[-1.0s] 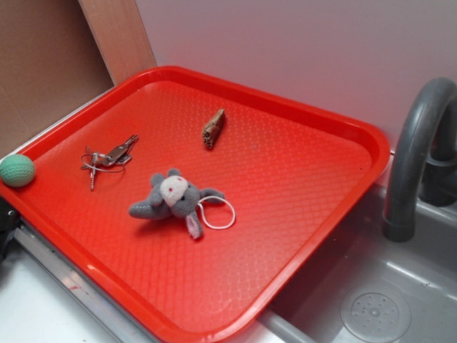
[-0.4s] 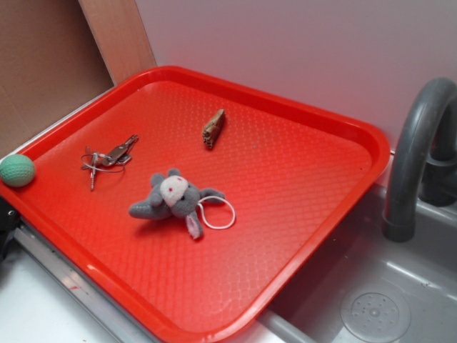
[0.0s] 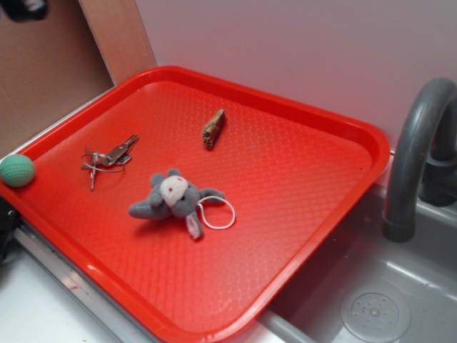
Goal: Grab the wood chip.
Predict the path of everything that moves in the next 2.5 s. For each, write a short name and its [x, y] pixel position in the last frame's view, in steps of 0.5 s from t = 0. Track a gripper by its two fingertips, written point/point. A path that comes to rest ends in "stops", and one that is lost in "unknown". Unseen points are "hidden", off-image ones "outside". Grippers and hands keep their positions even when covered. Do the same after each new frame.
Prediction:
brown wood chip: [214, 129] [214, 129] [214, 129] [214, 129] [209, 128] [196, 125]
black robot gripper: [0, 31]/[21, 19] [107, 59]/[144, 49] [186, 95]/[225, 87] [203, 111]/[239, 101] [204, 115]/[229, 111] [194, 108]/[205, 108]

